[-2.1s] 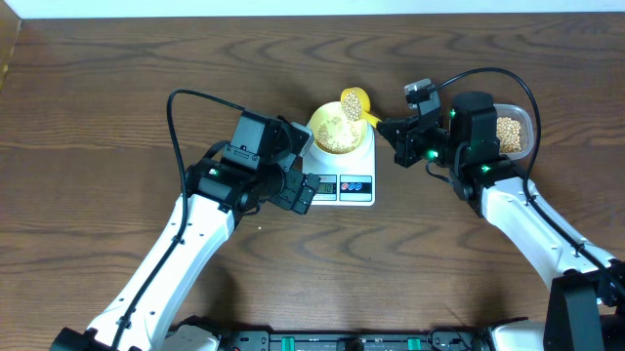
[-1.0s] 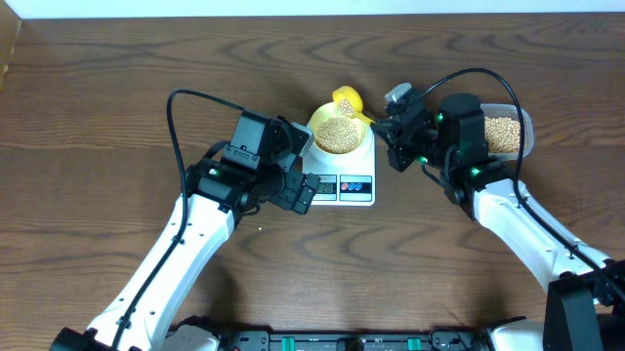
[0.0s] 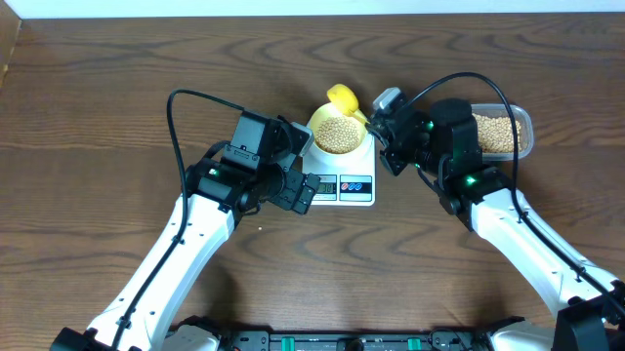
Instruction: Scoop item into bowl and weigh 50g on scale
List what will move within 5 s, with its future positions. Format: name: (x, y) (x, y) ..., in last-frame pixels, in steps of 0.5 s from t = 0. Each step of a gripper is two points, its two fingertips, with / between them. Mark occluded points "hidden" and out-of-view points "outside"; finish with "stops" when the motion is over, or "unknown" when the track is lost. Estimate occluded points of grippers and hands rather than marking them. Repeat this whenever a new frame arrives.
yellow measuring scoop: (349, 103) (431, 55) (478, 70) (506, 87) (508, 112) (508, 131) (494, 131) (491, 132) (490, 133) (496, 134) (503, 132)
robot's right gripper: (369, 125)/(369, 125) (447, 85)/(447, 85) (512, 87)/(512, 87) (507, 114)/(507, 114) (506, 125)/(506, 125) (517, 150)/(517, 150) (496, 147)/(496, 147) (481, 146)/(481, 146) (488, 146)/(488, 146) (506, 148)/(506, 148) (531, 150)/(531, 150)

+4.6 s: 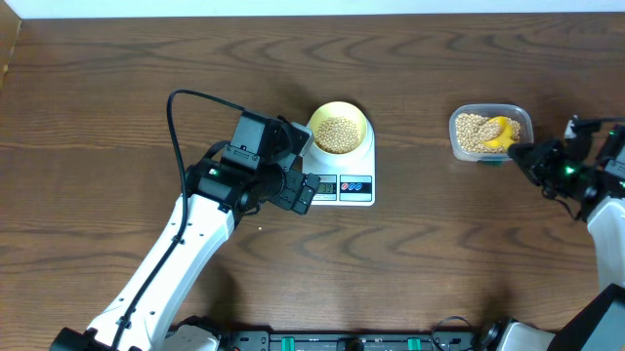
yellow measuring scoop: (500, 135) (504, 131) (508, 128) (498, 121) (465, 107) (432, 94) (407, 96) (383, 100) (361, 105) (353, 109) (357, 110)
robot's right gripper: (512, 149)/(512, 149) (534, 149)/(534, 149) (528, 151)/(528, 151) (528, 145)/(528, 145) (512, 142)/(512, 142) (461, 113)/(461, 113) (412, 107)/(412, 107) (388, 121)/(388, 121) (387, 122)/(387, 122) (378, 126)/(378, 126) (381, 128)/(381, 128)

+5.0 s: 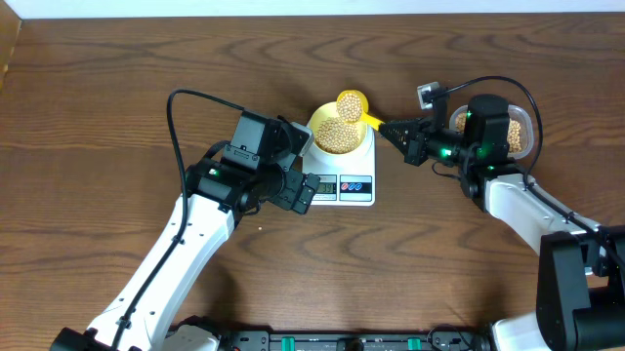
yellow measuring scoop: (357, 110) (354, 115) (353, 117) (358, 113) (353, 118) (353, 113) (351, 111) (353, 114) (356, 117) (345, 119) (345, 122)
robot's right gripper: (381, 128)/(381, 128) (377, 137)/(377, 137) (372, 134)/(372, 134) (379, 131)/(379, 131) (373, 134)/(373, 134) (373, 132)/(373, 132) (373, 128)/(373, 128) (371, 129)/(371, 129) (375, 134)/(375, 134) (365, 135)/(365, 135) (369, 137)/(369, 137)

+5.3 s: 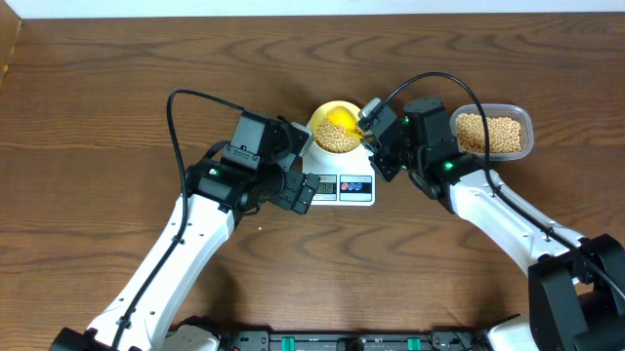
yellow measuring scoop: (346, 123) (350, 120) (356, 117) (359, 113) (353, 109) (361, 99) (443, 84) (512, 122) (516, 126) (508, 111) (421, 61)
robot's right gripper: (364, 141)/(364, 141) (359, 149)/(359, 149) (365, 140)/(365, 140) (379, 122)/(379, 122) (375, 124)/(375, 124) (384, 115)/(384, 115) (464, 106)/(464, 106) (524, 142)/(524, 142) (524, 149)/(524, 149) (510, 137)/(510, 137) (429, 70)/(429, 70)

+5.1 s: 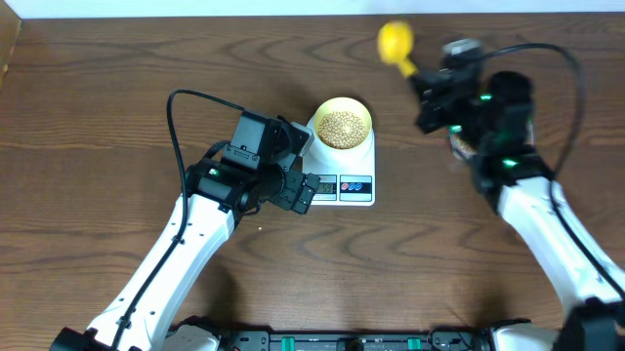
yellow measuring scoop: (399, 50) (338, 114) (337, 120) (336, 126) (334, 130) (332, 130) (334, 128) (348, 119) (376, 93) (424, 74) (487, 69)
robot's right gripper: (406, 82)/(406, 82) (359, 131)/(359, 131) (361, 135)/(361, 135) (360, 148)/(360, 148) (354, 146)/(354, 146) (352, 148)/(352, 148) (356, 144)/(356, 144) (371, 135)/(371, 135) (395, 110)/(395, 110) (441, 98)/(441, 98) (503, 93)/(503, 93)

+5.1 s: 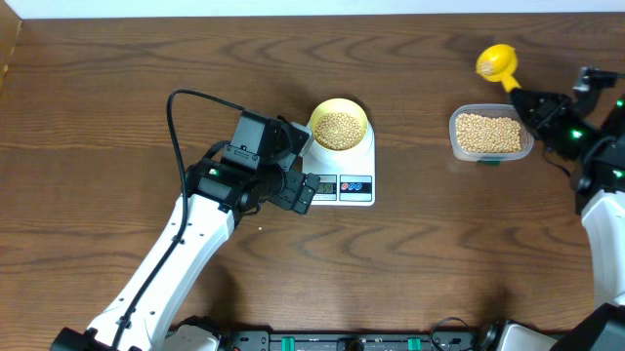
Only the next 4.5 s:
yellow measuring scoop: (500, 68) (523, 88) (518, 108) (512, 127) (501, 71) (437, 70) (338, 105) (341, 118) (339, 122) (336, 127)
robot's right gripper: (514, 93)/(514, 93) (536, 105)/(536, 105) (519, 137)/(519, 137) (518, 147)/(518, 147) (505, 121)/(505, 121) (415, 78)/(415, 78) (358, 125)/(358, 125) (361, 136)/(361, 136) (360, 141)/(360, 141) (357, 147)/(357, 147)

